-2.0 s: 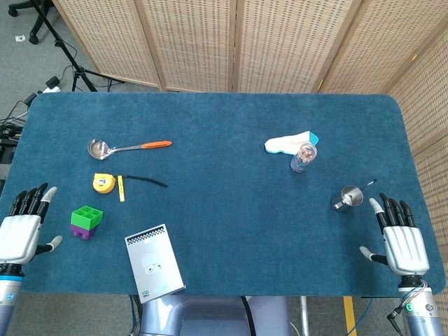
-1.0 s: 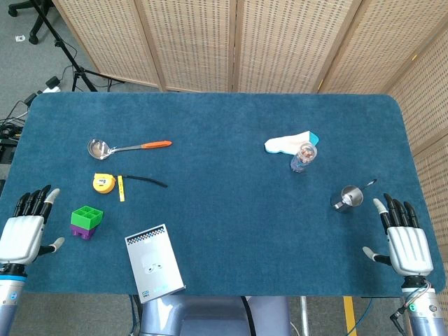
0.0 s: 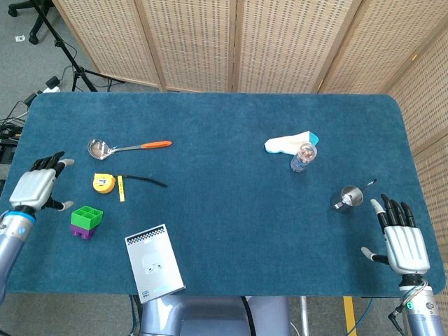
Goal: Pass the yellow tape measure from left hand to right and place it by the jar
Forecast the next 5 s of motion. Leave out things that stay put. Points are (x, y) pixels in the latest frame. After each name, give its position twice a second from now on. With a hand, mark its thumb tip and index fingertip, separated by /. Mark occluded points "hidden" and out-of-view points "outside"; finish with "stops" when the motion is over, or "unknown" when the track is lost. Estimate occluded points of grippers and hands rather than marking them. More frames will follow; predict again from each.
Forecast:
yellow tape measure: (104, 183) (104, 183) (104, 183) (104, 183) (104, 183) (104, 183) (104, 183) (104, 183) (104, 184) (106, 181) (122, 174)
left robot hand: (72, 203)/(73, 162) (78, 198)/(80, 165) (84, 195)/(88, 167) (90, 195)/(94, 168) (92, 195)/(97, 169) (95, 195)/(100, 170) (98, 196)/(103, 170) (100, 195)/(105, 172) (100, 195)/(104, 173) (102, 191)/(106, 170) (117, 185)/(123, 163)

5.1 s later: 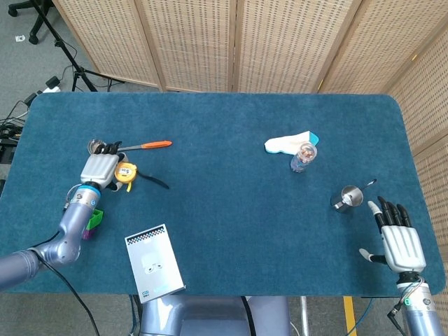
yellow tape measure: (125, 172) (162, 169) (188, 172) (214, 176) (221, 181) (220, 186) stops
left robot hand: (121, 183)/(127, 161) (156, 179)/(162, 158) (182, 182)/(189, 160) (209, 186)/(216, 165) (215, 191)/(223, 169) (214, 198)/(221, 174) (182, 186)/(187, 145) (133, 166)/(134, 118) (67, 220)/(65, 172) (62, 238)/(56, 191) (50, 232)/(39, 186)
right robot hand: (361, 250)/(369, 202) (365, 246)/(375, 198) (370, 244)/(384, 196) (379, 242)/(397, 194) (382, 240)/(401, 192) (382, 240)/(402, 192) (378, 241)/(396, 194) (372, 243)/(388, 195) (372, 241)/(389, 194) (357, 230)/(372, 183) (301, 208)/(303, 167)

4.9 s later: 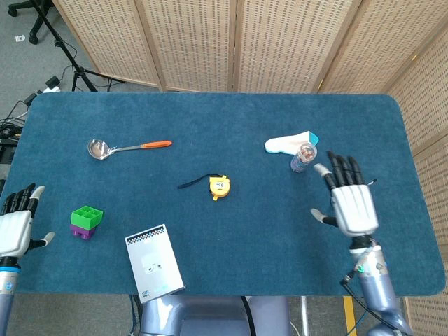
left robot hand: (53, 234)/(43, 187) (38, 227)/(20, 180) (37, 226)/(18, 179) stops
right robot hand: (312, 210)/(315, 165) (255, 200)/(255, 174) (245, 198)/(244, 173) (238, 194)/(238, 167) (233, 195)/(233, 166) (227, 198)/(227, 168) (222, 200)/(221, 170) (219, 201)/(218, 172) (217, 201)/(217, 173) (218, 201)/(218, 175) (219, 201)/(220, 177)

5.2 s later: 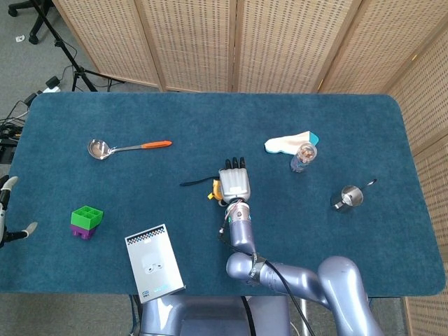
yellow tape measure: (223, 189) (224, 188) (226, 188) (237, 186) (256, 188) (271, 188) (281, 188) (289, 188) (296, 189) (298, 191) (295, 188)
right robot hand: (220, 201)/(221, 177) (222, 200)/(223, 176) (225, 200)/(225, 175) (237, 198)/(236, 174) (256, 200)/(256, 175) (271, 200)/(271, 175) (281, 200)/(281, 175) (289, 200)/(289, 175) (295, 201)/(296, 176) (298, 202)/(299, 178) (297, 203)/(299, 170)

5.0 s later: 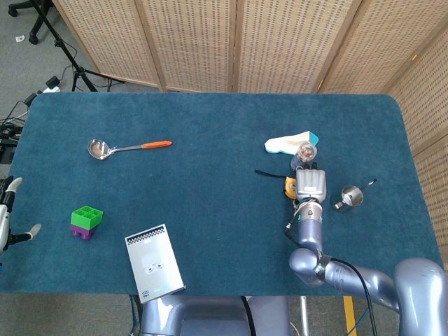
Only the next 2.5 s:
right robot hand: (297, 203)/(299, 170) (303, 202)/(307, 171) (307, 203)/(312, 169) (313, 200)/(322, 156) (315, 198)/(324, 148) (309, 198)/(319, 148)

